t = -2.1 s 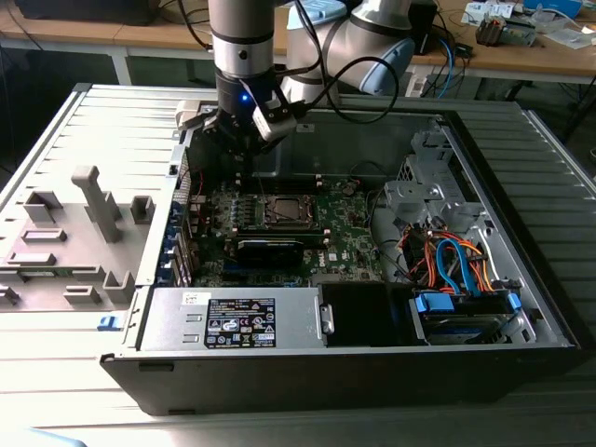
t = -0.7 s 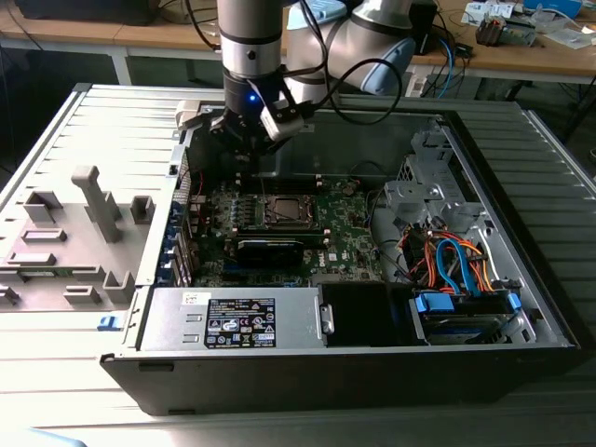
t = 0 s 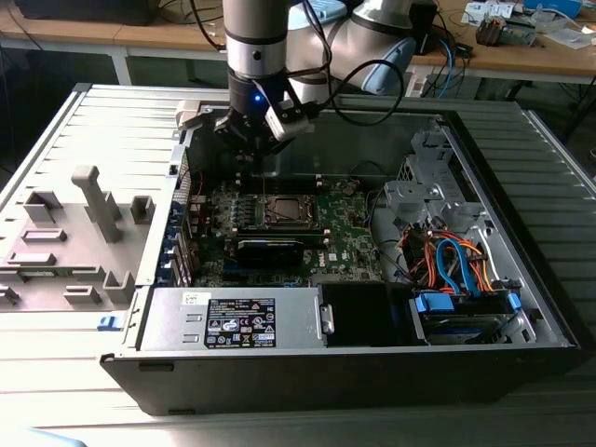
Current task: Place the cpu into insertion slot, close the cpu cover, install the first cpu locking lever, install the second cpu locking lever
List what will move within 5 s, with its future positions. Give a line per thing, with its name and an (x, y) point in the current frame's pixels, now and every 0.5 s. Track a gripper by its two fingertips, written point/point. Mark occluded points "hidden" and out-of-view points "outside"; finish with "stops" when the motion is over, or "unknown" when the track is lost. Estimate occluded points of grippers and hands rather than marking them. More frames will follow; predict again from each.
metal cpu locking lever: (264, 185) (265, 185) (270, 185) (280, 187) stops
gripper: (259, 171)/(259, 171) (261, 171)/(261, 171) (264, 171)/(264, 171) (267, 171)/(266, 171) (268, 172)/(268, 172) (270, 172)/(269, 172) (271, 172)/(271, 172) (274, 172)/(274, 172) (279, 173)/(278, 173) stops

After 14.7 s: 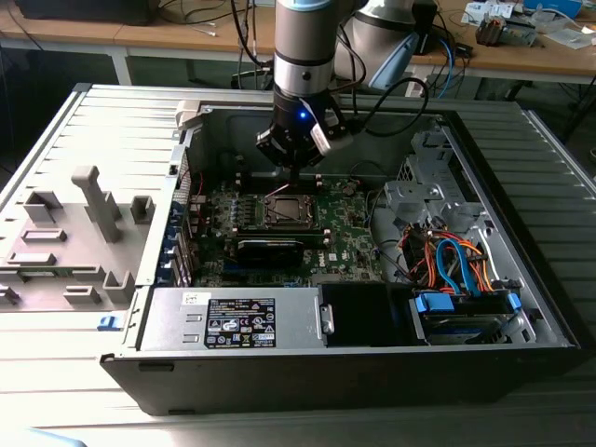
gripper: (294, 182)/(294, 182) (293, 181)/(292, 181) (290, 182)/(290, 182) (290, 183)/(289, 183) (290, 186)/(289, 186) (290, 189)/(290, 189) (291, 191)/(291, 191) (293, 193)/(292, 193) stops

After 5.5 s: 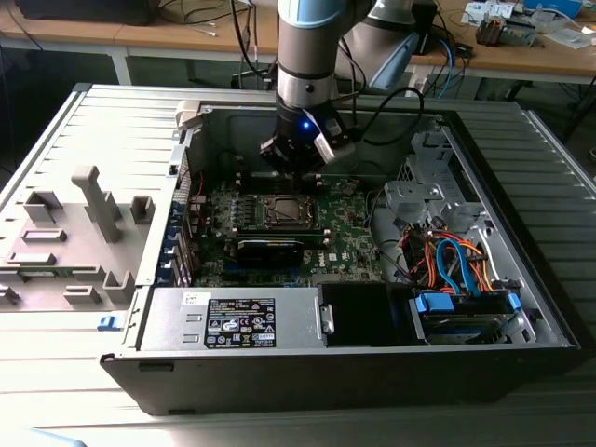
gripper: (296, 188)/(295, 188) (296, 191)/(296, 191) (297, 198)/(296, 198) (297, 201)/(297, 201) (298, 195)/(297, 195) (298, 187)/(298, 187) (299, 184)/(298, 184) (299, 184)/(298, 184) (299, 187)/(298, 187) (299, 192)/(299, 192) (300, 202)/(299, 202)

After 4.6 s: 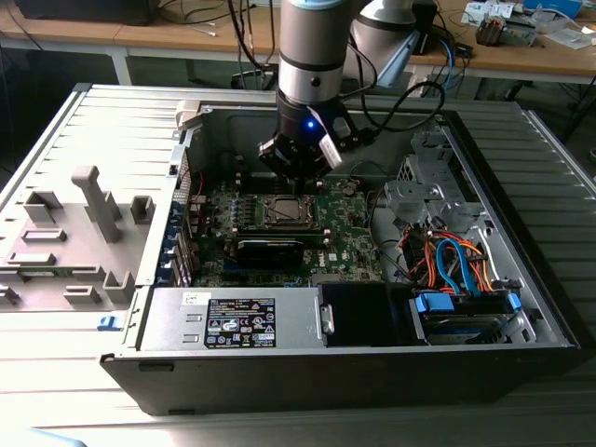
gripper: (299, 194)/(299, 194) (300, 202)/(299, 202) (300, 199)/(299, 199) (299, 195)/(299, 195) (294, 204)/(294, 204) (287, 212)/(287, 212) (279, 215)/(279, 215) (276, 218)/(275, 218) (270, 221)/(270, 221) stops

